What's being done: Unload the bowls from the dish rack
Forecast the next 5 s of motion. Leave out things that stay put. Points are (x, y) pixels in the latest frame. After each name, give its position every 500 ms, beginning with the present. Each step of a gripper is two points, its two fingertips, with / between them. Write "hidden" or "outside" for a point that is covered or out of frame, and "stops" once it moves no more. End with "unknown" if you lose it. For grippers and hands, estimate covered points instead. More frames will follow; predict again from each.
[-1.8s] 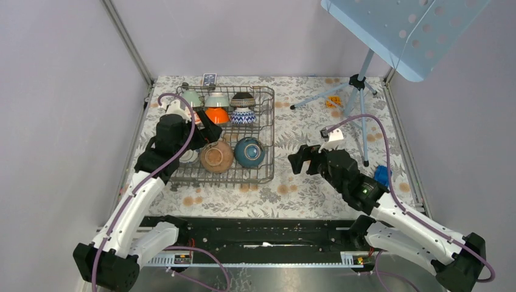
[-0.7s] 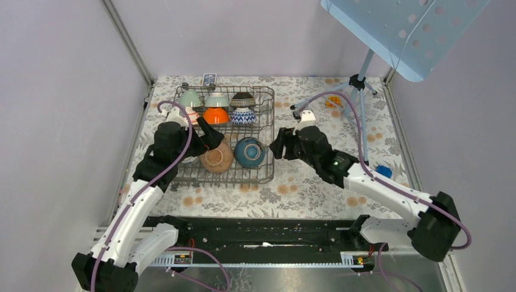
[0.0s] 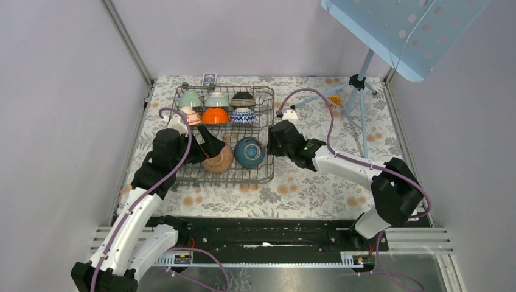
wire dish rack: (223, 134) (223, 134) (224, 134) (225, 134) (227, 137) (231, 139) stops
dark patterned bowl with tan inside: (243, 100) (243, 100) (242, 100) (243, 100) (247, 102) (251, 104) stops
orange bowl: (215, 116) (215, 116) (215, 116) (215, 116) (219, 118) (223, 121) stops
blue zigzag bowl: (244, 116) (244, 116) (243, 116) (243, 116) (247, 118) (251, 120) stops
teal bowl: (250, 152) (250, 152) (250, 152) (251, 152) (254, 154) (258, 157) stops
light brown bowl: (217, 156) (217, 156) (218, 157) (219, 158) (222, 160) (226, 162) stops
green bowl: (190, 99) (190, 99) (189, 100) (189, 100) (193, 101) (197, 103) stops
pale celadon bowl: (217, 100) (217, 100) (216, 100) (217, 100) (220, 102) (225, 104) stops
robot's left gripper: (205, 149)/(224, 143) (205, 152)/(222, 144) (206, 152)/(224, 144) (206, 153)/(224, 145) (206, 153)/(224, 146) (206, 154)/(225, 147) (210, 146)/(228, 141) (216, 146)/(233, 141) (198, 149)/(216, 141) (198, 152)/(216, 143) (200, 156)/(217, 147)
robot's right gripper: (268, 146)/(278, 146) (273, 150)/(279, 149) (274, 149)/(278, 149) (275, 149)/(276, 149) (280, 154)/(281, 154) (283, 158)/(290, 157) (274, 158)/(292, 152) (262, 157)/(279, 149) (276, 150)/(291, 150) (281, 161)/(287, 162) (278, 165)/(283, 166)

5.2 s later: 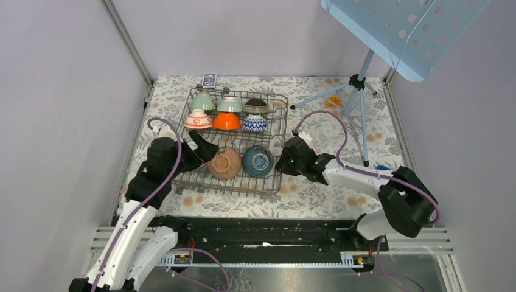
dark patterned bowl with tan inside: (256, 106) (262, 113) (265, 117) (265, 117) (265, 117) (267, 119) (269, 123) (270, 131) (269, 142) (268, 147) (266, 152)
orange bowl: (226, 121) (229, 120) (231, 120) (231, 120) (231, 120) (232, 121) (234, 122) (237, 123) (240, 125) stops
blue zigzag bowl: (254, 123) (256, 129) (256, 132) (256, 132) (256, 132) (256, 134) (256, 137) (254, 142) (250, 149) (247, 152) (245, 155)
teal bowl: (258, 161) (247, 167) (242, 169) (242, 169) (242, 169) (239, 170) (234, 171) (225, 172) (212, 169) (206, 166) (202, 165)
light brown bowl: (224, 163) (215, 161) (211, 159) (211, 159) (211, 159) (209, 157) (207, 155) (203, 151) (199, 144) (199, 139) (199, 136)
red and white bowl: (198, 119) (202, 113) (206, 111) (206, 111) (206, 111) (208, 109) (213, 107) (219, 106) (229, 104) (235, 104) (240, 105)
green bowl: (202, 102) (214, 97) (219, 95) (219, 95) (219, 95) (223, 95) (229, 94) (239, 95) (252, 99) (259, 102) (263, 105)
pale celadon bowl: (229, 105) (237, 105) (241, 106) (241, 106) (241, 106) (244, 107) (248, 108) (254, 113) (260, 119) (262, 124) (264, 127)
white bowl with blue flowers: hidden (189, 144) (190, 138) (190, 138) (190, 138) (190, 136) (191, 132) (193, 125) (199, 117) (203, 113) (207, 111)
robot's left gripper: (200, 156)/(217, 147) (193, 158)/(212, 146) (184, 176)/(200, 158) (190, 184)/(199, 174) (186, 176)/(189, 173) (182, 171)/(183, 170) (178, 166)/(180, 164) (173, 164)/(186, 147) (185, 150)/(200, 134) (212, 146)/(228, 139) (217, 149)/(235, 144)
robot's right gripper: (276, 167)/(281, 168) (256, 176)/(269, 178) (265, 170)/(284, 169) (274, 137)/(294, 135) (281, 116)/(299, 117) (284, 114)/(298, 114) (291, 121)/(296, 121) (292, 132)/(297, 133) (288, 150)/(291, 150) (286, 157)/(288, 158) (281, 166)/(283, 166)

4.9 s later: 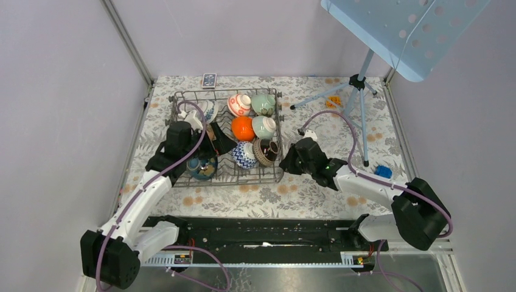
robot's left gripper: (219, 149)/(236, 143) (209, 146)/(228, 141) (235, 151)/(247, 144) (251, 160)/(262, 152) (253, 159)/(263, 149) (254, 163)/(264, 153) (258, 160)/(267, 153) (260, 158)/(269, 152) (261, 155)/(270, 149) stops
robot's right gripper: (282, 165)/(284, 165) (283, 165)/(298, 165) (270, 149)/(287, 148) (274, 144)/(291, 144) (279, 143)/(293, 144) (274, 144)/(284, 145) (273, 143)/(283, 145) (272, 143)/(282, 145) (270, 138)/(279, 141) (269, 142)/(279, 144) (272, 142)/(281, 145)

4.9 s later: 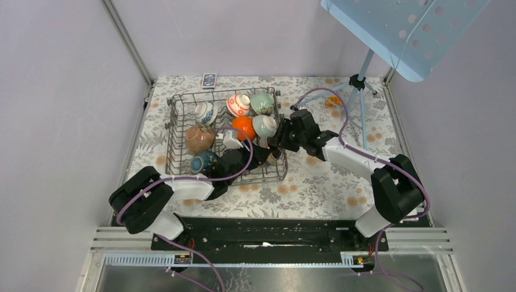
robot's left gripper: (263, 153)/(270, 150) (265, 152)/(272, 150) (261, 151)/(271, 147) (261, 147)/(269, 143) (266, 149)/(270, 147) (268, 147)/(271, 146) (269, 146)/(271, 145) (270, 145)/(271, 145) (271, 146)/(271, 146) (271, 145)/(271, 145) (269, 142)/(269, 142)
robot's right gripper: (271, 142)/(280, 145) (273, 142)/(281, 145) (273, 142)/(281, 145) (273, 143)/(281, 145) (273, 143)/(281, 145) (274, 142)/(281, 144) (275, 141)/(282, 143) (274, 141)/(284, 143) (276, 140)/(285, 142) (277, 138)/(286, 141) (279, 137)/(289, 139)

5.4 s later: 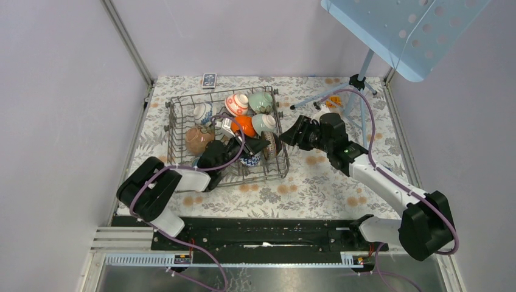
dark patterned bowl with tan inside: (272, 144) (271, 140) (265, 130) (266, 143) (266, 164) (266, 186) (263, 212) (264, 220) stops
robot's left gripper: (269, 141)/(269, 141) (268, 137)/(268, 137) (265, 129)/(265, 129) (270, 154)/(270, 154) (270, 183)/(270, 183) (264, 205)/(264, 205) (256, 229)/(256, 229) (255, 236)/(255, 236) (258, 239)/(258, 239) stops
robot's right gripper: (280, 136)/(289, 139) (280, 135)/(291, 136) (289, 130)/(302, 131) (298, 136)/(314, 134) (301, 141)/(317, 138) (289, 158)/(305, 149) (272, 185)/(284, 171) (271, 207)/(280, 191) (269, 211)/(276, 199) (270, 211)/(275, 203) (273, 208)/(273, 208)

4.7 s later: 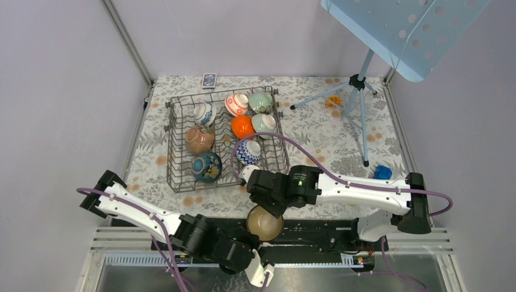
dark patterned bowl with tan inside: (265, 223) (265, 223) (274, 175) (315, 150) (327, 140) stops
robot's left gripper: (257, 239)/(257, 239) (262, 225)/(256, 244) (260, 196)/(267, 223) (248, 165)/(272, 178) (244, 165)/(269, 171) (241, 165)/(266, 171) (244, 168)/(269, 174) (245, 170)/(269, 176) (245, 170)/(270, 176) (245, 169)/(270, 176) (243, 162)/(268, 167)
robot's right gripper: (271, 211)/(274, 206) (273, 208)/(273, 208) (287, 164)/(287, 164) (337, 145)/(337, 145) (343, 146)/(343, 146) (341, 148)/(341, 148) (338, 150)/(338, 150) (336, 151)/(337, 152) (332, 145)/(338, 153) (330, 132)/(344, 146) (292, 148)/(310, 145)

